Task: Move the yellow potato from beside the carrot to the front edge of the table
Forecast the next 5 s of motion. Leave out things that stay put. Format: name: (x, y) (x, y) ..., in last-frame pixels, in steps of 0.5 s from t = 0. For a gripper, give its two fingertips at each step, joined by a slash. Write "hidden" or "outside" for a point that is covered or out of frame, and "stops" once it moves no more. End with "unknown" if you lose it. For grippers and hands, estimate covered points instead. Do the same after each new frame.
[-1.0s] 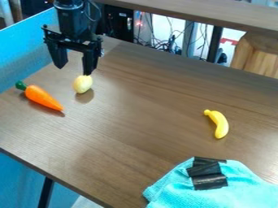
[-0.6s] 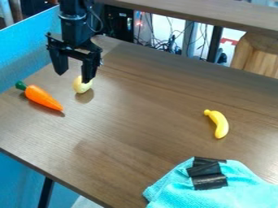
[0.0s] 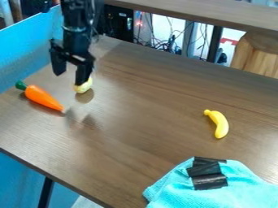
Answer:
yellow potato: (83, 84) (82, 84) (82, 82) (81, 80) (79, 74) (78, 67) (83, 98) (97, 131) (97, 148) (95, 152) (95, 152)
black robot gripper: (58, 75)/(79, 85) (59, 78)/(79, 88) (63, 79)/(83, 89) (67, 81)/(87, 89) (68, 76)/(88, 83) (69, 71)/(89, 75) (74, 100)/(94, 106) (88, 133)/(106, 142) (89, 150)/(107, 160) (85, 152)/(106, 164) (83, 152)/(107, 165)

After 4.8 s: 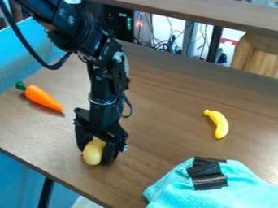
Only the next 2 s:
black robot gripper: (83, 152)/(106, 165) (83, 153)/(107, 165) (87, 151)/(111, 162) (103, 121)/(129, 133) (113, 103)/(139, 116)

